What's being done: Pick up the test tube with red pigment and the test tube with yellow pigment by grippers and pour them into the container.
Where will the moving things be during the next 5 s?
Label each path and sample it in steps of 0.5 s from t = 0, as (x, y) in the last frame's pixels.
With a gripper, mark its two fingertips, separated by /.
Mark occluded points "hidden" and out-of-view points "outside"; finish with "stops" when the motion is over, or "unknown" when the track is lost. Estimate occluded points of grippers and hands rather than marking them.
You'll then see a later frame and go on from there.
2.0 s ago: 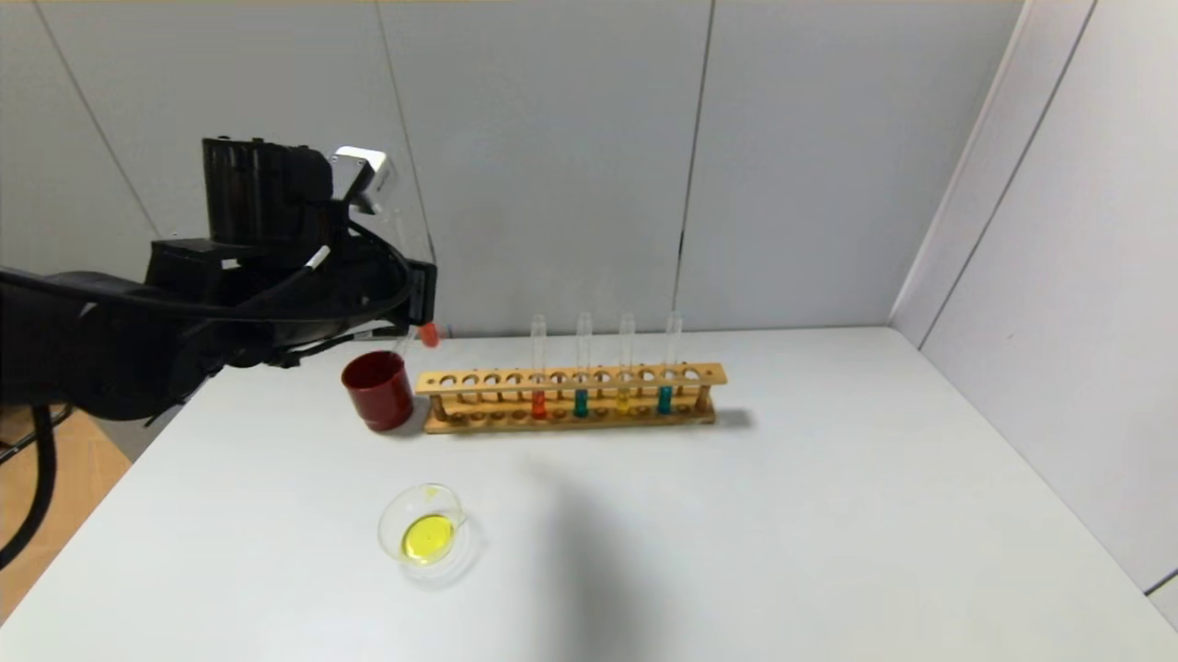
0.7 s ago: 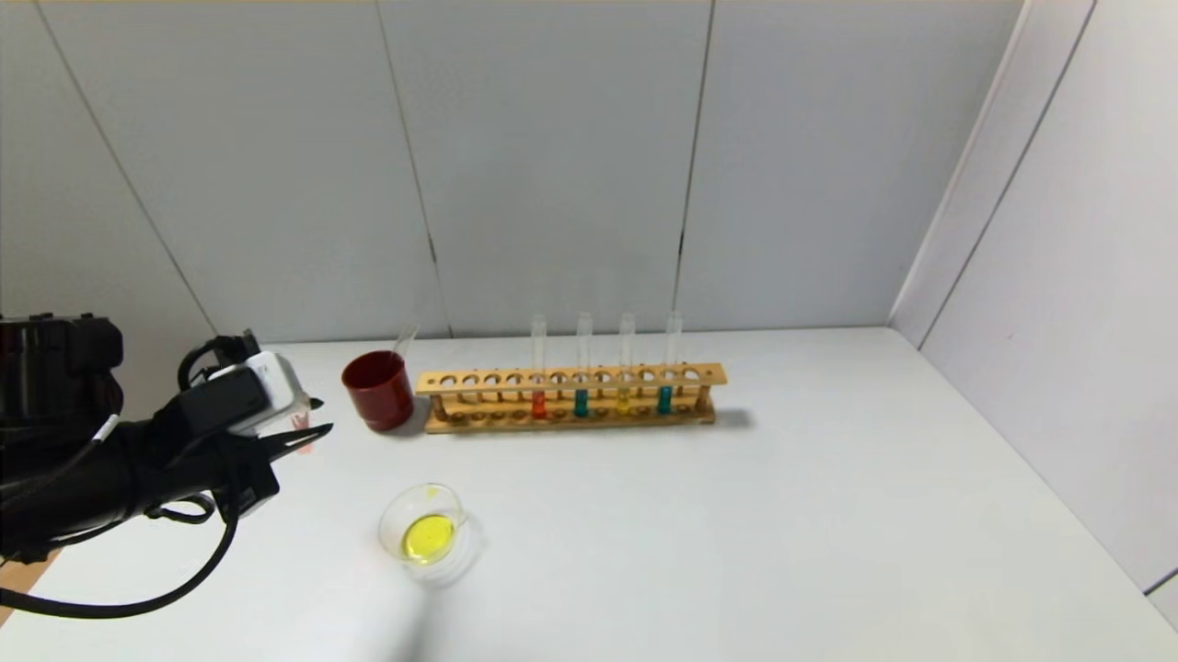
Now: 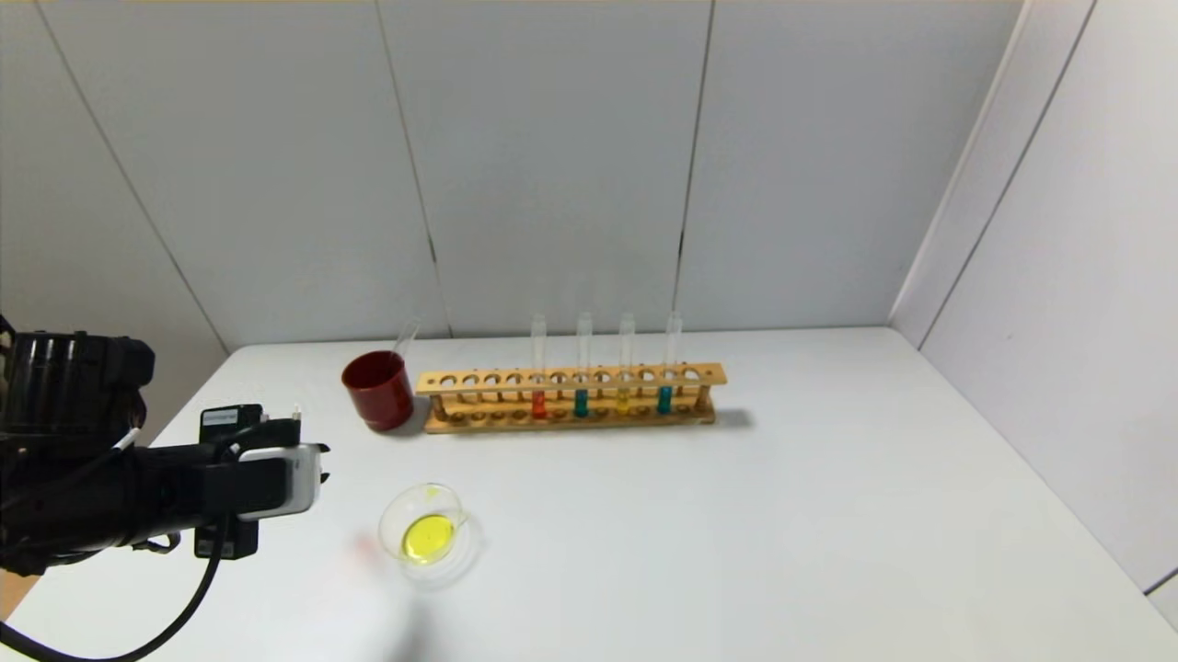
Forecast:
test tube with red pigment: (300, 452) (312, 456) (324, 458) (339, 446) (351, 443) (361, 440) (364, 443) (368, 446) (372, 450) stops
robot's left gripper: (322, 458)/(323, 475) (338, 453)/(336, 469) (345, 456)/(340, 471) (356, 434)/(350, 448) (366, 436)/(358, 448) (373, 428)/(364, 439) (373, 435)/(363, 445) (384, 442)/(374, 452) stops

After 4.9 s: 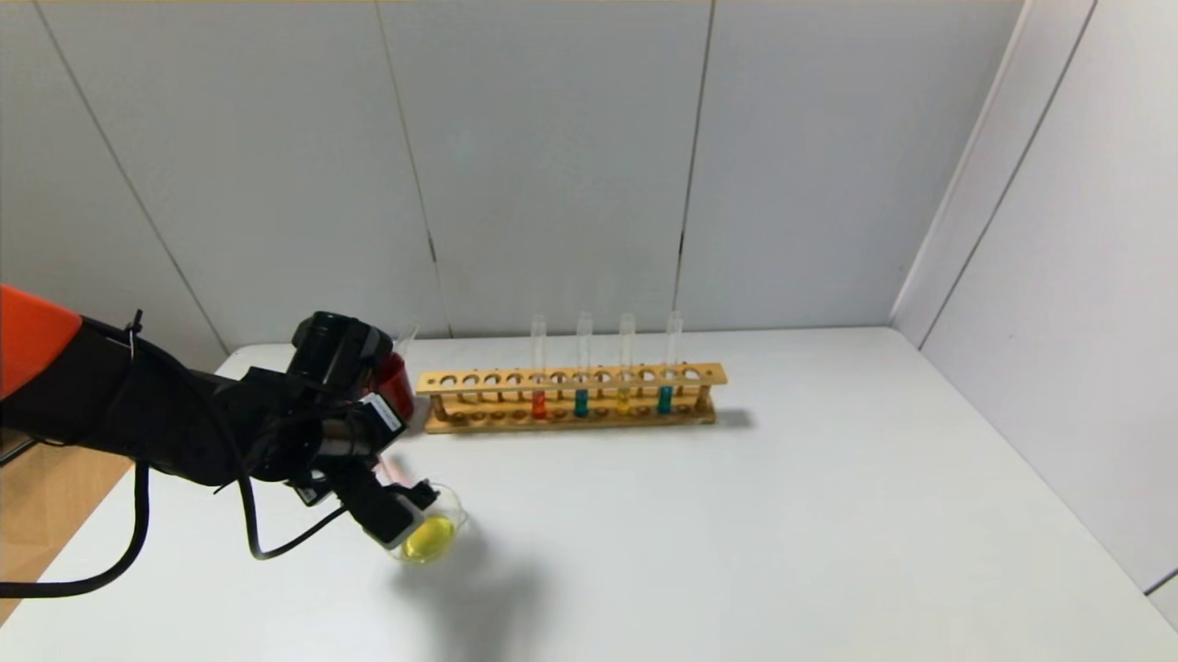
robot's left gripper: (381, 447)/(370, 457) (389, 443)/(378, 452) (384, 445)/(373, 453) (383, 444)/(372, 452) (384, 445)/(372, 453) (386, 443)/(374, 450) (391, 440)/(379, 447) (393, 438)/(382, 446) (401, 435)/(389, 441) (403, 429)/(390, 435) (406, 420)/(393, 426)

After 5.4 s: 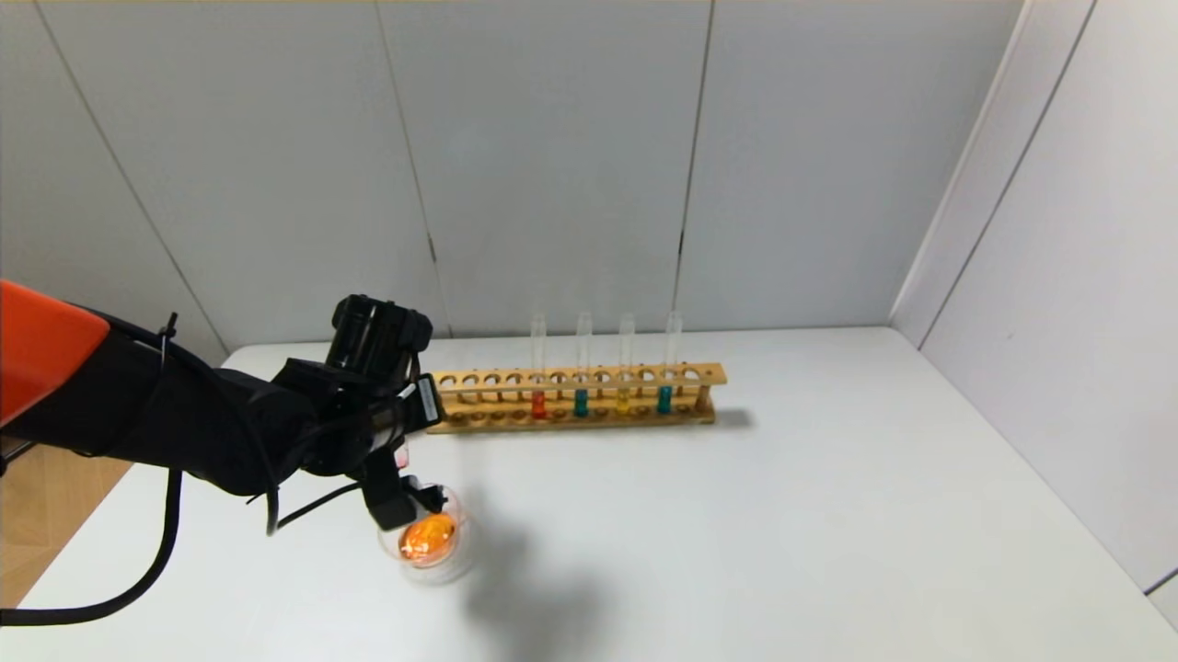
test tube with red pigment: (399, 443) (397, 443) (395, 441) (393, 440) (375, 425) (379, 404) (383, 374) (347, 341) (328, 308) (314, 300) (322, 305)
robot's left gripper: (409, 407)/(396, 412) (408, 404)/(395, 409) (405, 403)/(392, 407) (402, 402)/(389, 407) (391, 384)/(380, 393) (384, 372)/(385, 388) (408, 382)/(414, 393) (360, 331)/(369, 335) (341, 297)/(351, 299) (321, 292)/(331, 293) (330, 304)/(339, 305)

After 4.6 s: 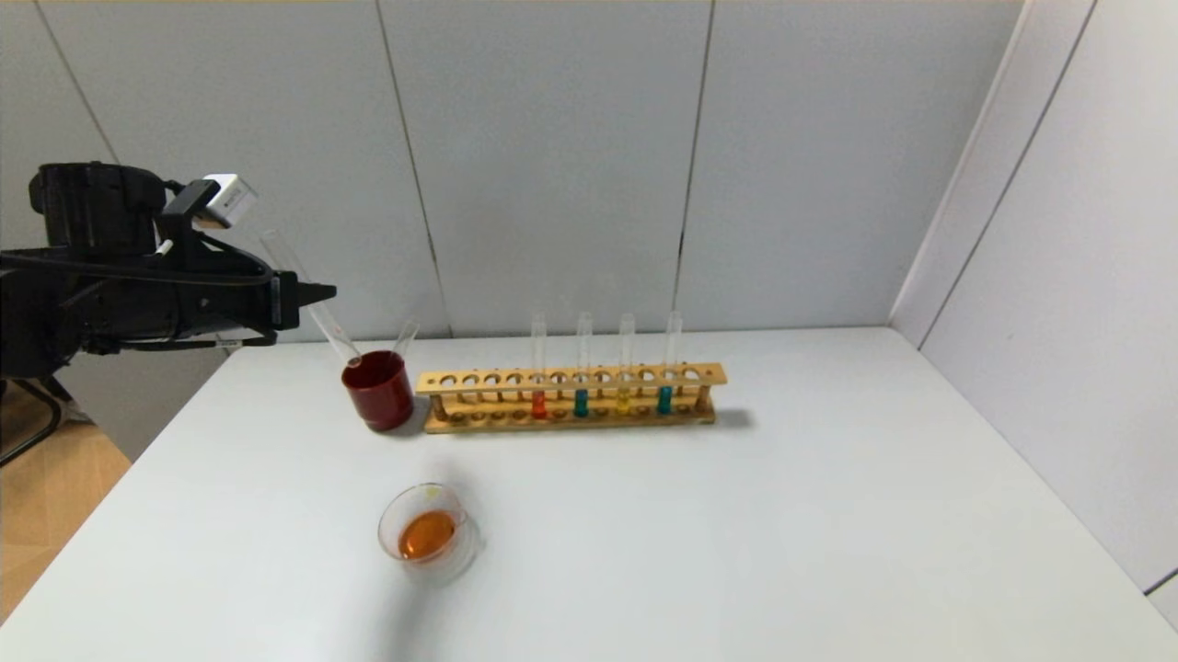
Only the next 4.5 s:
test tube with red pigment: (311, 300) (325, 307) (342, 313) (351, 334) (350, 379) stops
robot's left gripper: (320, 292)/(330, 293) (334, 307)/(343, 308) (352, 316)/(361, 317) (358, 329)/(368, 330) (338, 322)/(382, 325) (274, 265)/(345, 273) outside/(144, 269) outside outside outside

